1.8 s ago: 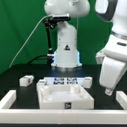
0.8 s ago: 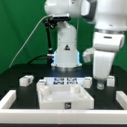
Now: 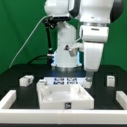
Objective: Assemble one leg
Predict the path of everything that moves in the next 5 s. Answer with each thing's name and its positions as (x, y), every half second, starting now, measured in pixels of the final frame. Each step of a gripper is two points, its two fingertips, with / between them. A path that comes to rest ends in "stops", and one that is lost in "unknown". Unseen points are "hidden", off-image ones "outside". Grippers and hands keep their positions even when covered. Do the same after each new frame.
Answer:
white square tabletop: (63, 97) (63, 97) (63, 97) (63, 97) (63, 97) (63, 97) (63, 97) (68, 96) (77, 97) (89, 100) (98, 102)
gripper: (89, 81)/(88, 75) (78, 80)/(73, 76) (74, 81)/(69, 77) (69, 87)/(65, 82) (67, 93)/(65, 88) (66, 91)/(65, 90) (66, 91)/(66, 90) (76, 89)/(76, 89) (85, 91)/(85, 90) (89, 93)/(89, 92) (99, 96)/(99, 95)

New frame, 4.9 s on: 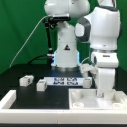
gripper: (98, 96)/(98, 95) (99, 97)/(98, 95) (100, 99)/(97, 92) (100, 95)/(98, 88) (98, 74)/(99, 70) (96, 74)/(101, 71) (98, 75)/(113, 74) (100, 75)/(117, 75) (103, 74)/(120, 74) (101, 73)/(118, 73) (103, 73)/(119, 74)

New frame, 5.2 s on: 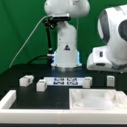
white table leg with tags: (111, 81) (111, 81) (111, 81) (110, 81) (110, 81) (110, 72) (112, 68) (112, 69) (115, 65) (119, 65) (120, 68)
gripper: (103, 74)/(118, 74) (103, 76)/(118, 78) (101, 79)/(116, 80) (104, 80)/(113, 80) (105, 80)/(112, 80) (105, 71)/(112, 71) (107, 66)/(115, 66) (107, 70)/(114, 69) (110, 66)/(118, 65) (114, 68)/(122, 68) (114, 70)/(122, 69)

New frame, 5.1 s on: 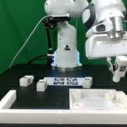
white table leg with tags: (120, 68) (123, 75) (123, 79) (123, 85) (122, 89) (122, 92) (120, 93) stops
gripper: (115, 72)/(123, 71) (117, 79)/(126, 79) (117, 81)/(126, 81) (116, 90)/(125, 90) (116, 94)/(125, 93) (115, 96)/(124, 95) (114, 97)/(123, 96) (110, 97)/(126, 96) (108, 97)/outside (109, 90)/outside (113, 88)/outside

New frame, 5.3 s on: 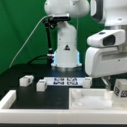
gripper: (111, 91)/outside (111, 93)/outside (117, 92)/(126, 90) (117, 91)/outside (115, 91)/(125, 92) (116, 90)/(124, 93) (112, 89)/outside (109, 90)/outside (109, 92)/outside (114, 92)/outside (116, 92)/outside

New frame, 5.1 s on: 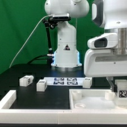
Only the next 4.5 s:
gripper: (116, 92)/outside (115, 91)/(125, 93) (116, 91)/(121, 94) (117, 91)/(120, 94) (113, 88)/(126, 95) (112, 89)/outside (109, 91)/outside (110, 91)/outside (116, 91)/(126, 91) (116, 90)/(126, 93)

